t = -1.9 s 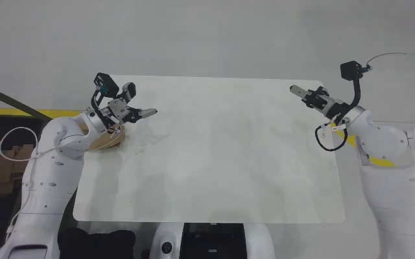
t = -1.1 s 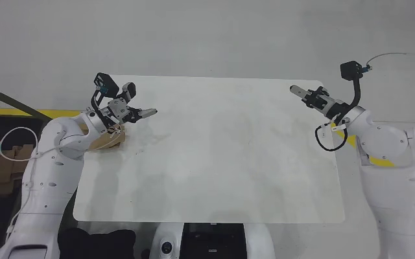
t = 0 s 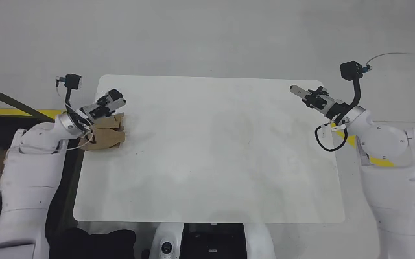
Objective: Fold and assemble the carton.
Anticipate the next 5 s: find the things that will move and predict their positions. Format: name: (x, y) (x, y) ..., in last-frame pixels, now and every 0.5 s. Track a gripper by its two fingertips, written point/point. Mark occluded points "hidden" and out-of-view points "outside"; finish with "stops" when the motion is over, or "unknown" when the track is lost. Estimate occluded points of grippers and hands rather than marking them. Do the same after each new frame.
brown cardboard carton: (98, 131) (98, 131) (98, 131) (98, 131) (98, 131) (98, 131) (98, 131) (98, 131) (98, 131) (93, 122) (99, 106)
robot's left gripper: (121, 95)/(124, 102) (98, 98)/(88, 93) (63, 105)/(47, 96) (48, 112)/(32, 99) (53, 117)/(40, 104) (47, 119)/(33, 104) (49, 135)/(40, 115) (69, 139)/(67, 121) (76, 137)/(74, 124) (72, 119)/(72, 119) (76, 98)/(76, 98)

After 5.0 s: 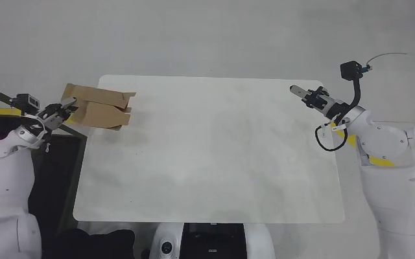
brown cardboard carton: (99, 106) (132, 103) (165, 118) (178, 124) (185, 131) (195, 143) (201, 149) (203, 152) (206, 155) (210, 157) (212, 153)
robot's left gripper: (76, 98)/(76, 98) (112, 88)/(112, 88) (153, 99)/(153, 99) (161, 103)/(161, 103) (163, 105)/(163, 105) (185, 117)/(185, 117) (200, 119)/(200, 119) (208, 122)/(209, 122) (208, 123)/(208, 123) (212, 125)/(212, 125) (213, 121)/(213, 121)
robot's right gripper: (290, 88)/(310, 91) (290, 88)/(310, 91) (290, 88)/(310, 91) (290, 88)/(310, 91) (289, 89)/(310, 92) (259, 118)/(276, 114) (234, 138)/(242, 134) (227, 140)/(231, 138) (229, 145)/(231, 143) (226, 148)/(223, 148) (219, 148)/(217, 148)

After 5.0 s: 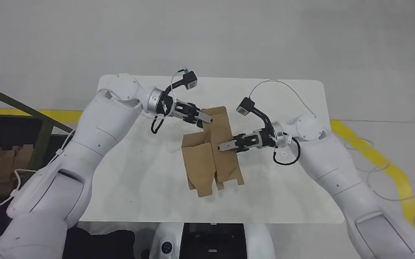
brown cardboard carton: (212, 153) (212, 148) (217, 138) (224, 117) (229, 111) (233, 106) (237, 103) (241, 103) (244, 103) (242, 100) (228, 104)
robot's left gripper: (213, 121)/(213, 121) (212, 117)/(214, 112) (196, 105)/(191, 98) (194, 107)/(195, 102) (195, 107)/(195, 102) (197, 102)/(199, 97) (206, 112)/(210, 112) (215, 105)/(223, 105) (217, 97)/(222, 94) (220, 94)/(220, 94) (205, 90)/(206, 90)
robot's right gripper: (219, 148)/(217, 148) (217, 147)/(217, 147) (223, 137)/(223, 137) (231, 116)/(231, 116) (232, 115)/(232, 116) (235, 107)/(235, 107) (244, 104)/(244, 104) (242, 107)/(242, 107) (245, 105)/(245, 105) (248, 103)/(247, 105) (280, 98)/(265, 114)

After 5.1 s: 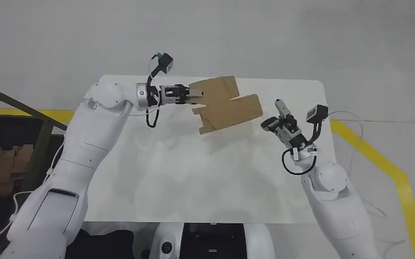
brown cardboard carton: (224, 105) (221, 116) (218, 127) (219, 136) (221, 138) (224, 139) stops
robot's left gripper: (203, 94)/(204, 94) (201, 117)/(201, 117) (197, 113)/(197, 113) (202, 122)/(202, 122) (204, 125)/(204, 124) (207, 125)/(208, 125) (209, 123)/(209, 122) (202, 123)/(201, 112) (202, 123)/(200, 113) (201, 121)/(200, 114) (202, 115)/(203, 108)
robot's right gripper: (279, 100)/(264, 116) (271, 111)/(260, 124) (266, 126)/(253, 132) (254, 141)/(248, 143) (247, 148)/(241, 147) (242, 148)/(240, 148) (240, 148)/(240, 148) (239, 145)/(239, 145) stops

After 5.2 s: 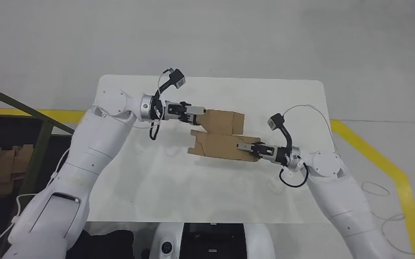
robot's left gripper: (203, 117)/(204, 111) (204, 119)/(208, 114) (207, 118)/(212, 115) (207, 120)/(210, 118) (208, 119)/(208, 118) (209, 117)/(209, 117) (210, 120)/(210, 120) (213, 125)/(214, 125) stops
robot's right gripper: (237, 145)/(237, 145) (237, 145)/(237, 145) (236, 145)/(236, 145) (237, 145)/(237, 145) (237, 145)/(237, 145) (245, 136)/(244, 139) (265, 130)/(254, 132) (247, 131)/(237, 132) (243, 130)/(233, 133) (235, 129)/(228, 132) (226, 129)/(226, 129)

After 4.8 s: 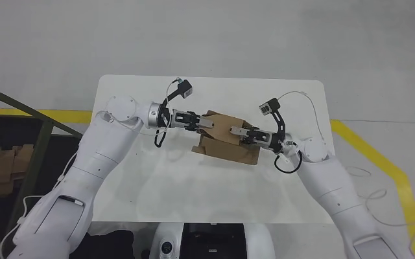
brown cardboard carton: (226, 137) (228, 138) (228, 139) (226, 141) (225, 141) (227, 140) (228, 142) (225, 146) (221, 148) (227, 139) (233, 129)
robot's left gripper: (214, 125)/(214, 125) (213, 126)/(213, 126) (210, 131)/(211, 128) (214, 132)/(214, 129) (220, 131)/(223, 130) (215, 124)/(216, 122) (209, 120)/(211, 116) (212, 119)/(215, 114) (215, 120)/(219, 116) (209, 116)/(210, 108) (216, 121)/(217, 115)
robot's right gripper: (231, 129)/(228, 131) (225, 129)/(225, 129) (224, 130)/(224, 130) (221, 131)/(221, 131) (219, 133)/(219, 133) (224, 129)/(224, 129) (225, 133)/(225, 133) (219, 139)/(219, 139) (216, 141)/(215, 141) (225, 130)/(225, 130) (233, 119)/(232, 119)

